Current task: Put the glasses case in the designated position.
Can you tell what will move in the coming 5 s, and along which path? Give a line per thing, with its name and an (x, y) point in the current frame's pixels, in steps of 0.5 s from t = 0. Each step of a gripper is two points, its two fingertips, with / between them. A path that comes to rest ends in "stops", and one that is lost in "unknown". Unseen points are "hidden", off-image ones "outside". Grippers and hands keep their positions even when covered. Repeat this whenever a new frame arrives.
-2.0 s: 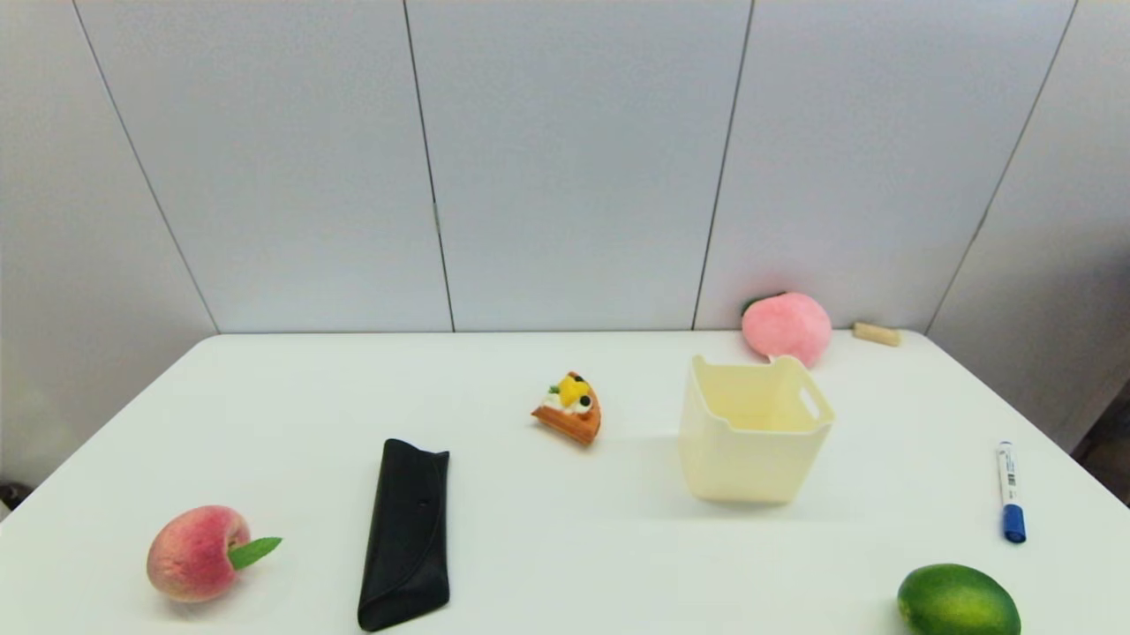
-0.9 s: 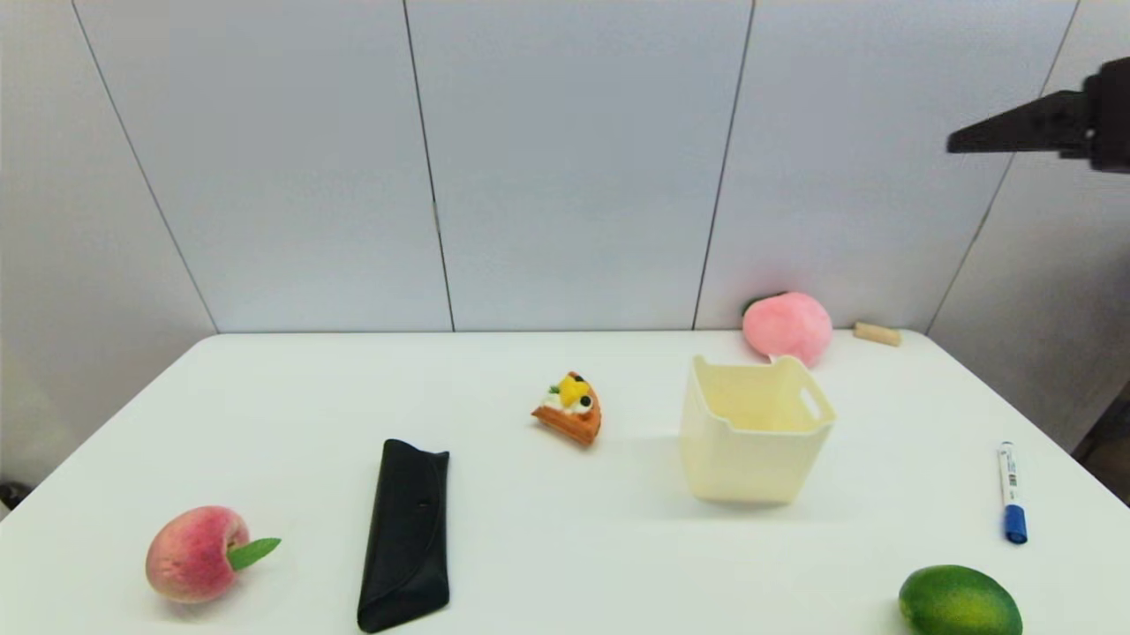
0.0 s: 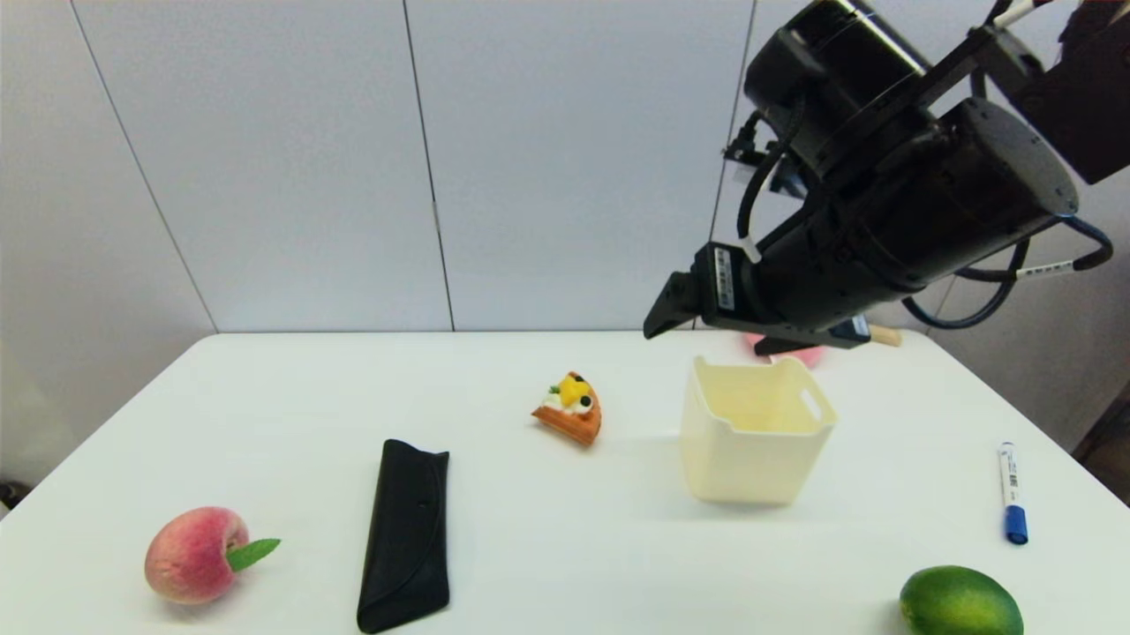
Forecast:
black glasses case: (406, 534) (406, 534) (406, 534) (406, 534) (406, 534) (406, 534) (420, 531) (434, 531) (467, 505) (594, 357) (735, 203)
robot's right gripper: (654, 336)/(759, 349) (555, 428)/(675, 432) (486, 501)/(610, 490) (424, 529)/(536, 512) (368, 527)/(477, 509) (360, 553)/(466, 531) (390, 555)/(465, 539) (409, 554)/(457, 544) (454, 525)/(476, 520) (600, 389)/(617, 386) (754, 221)/(770, 223)

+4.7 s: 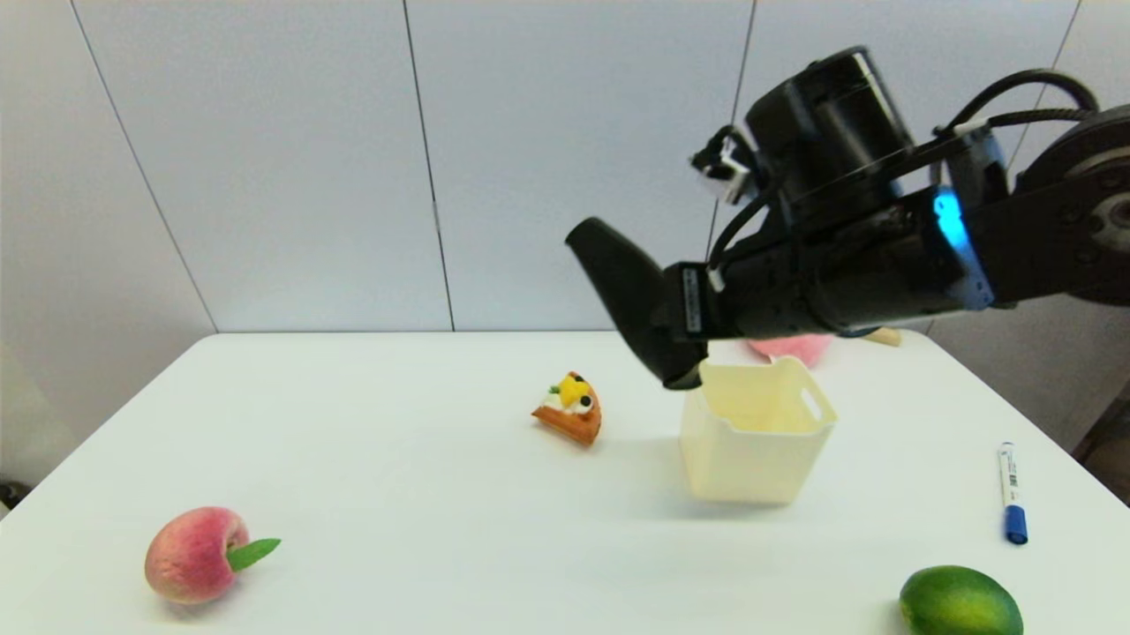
black glasses case: (641, 302) (761, 177) (784, 171) (767, 236) (734, 280) (726, 314) (717, 347) (713, 360) stops
robot's right gripper: (658, 327)/(674, 326) (789, 200)/(804, 201) (809, 180)/(817, 174) (789, 242)/(790, 230) (749, 284)/(749, 273) (754, 305)/(755, 290) (760, 310)/(764, 264) (780, 265)/(819, 232) (912, 236)/(1011, 238) outside outside

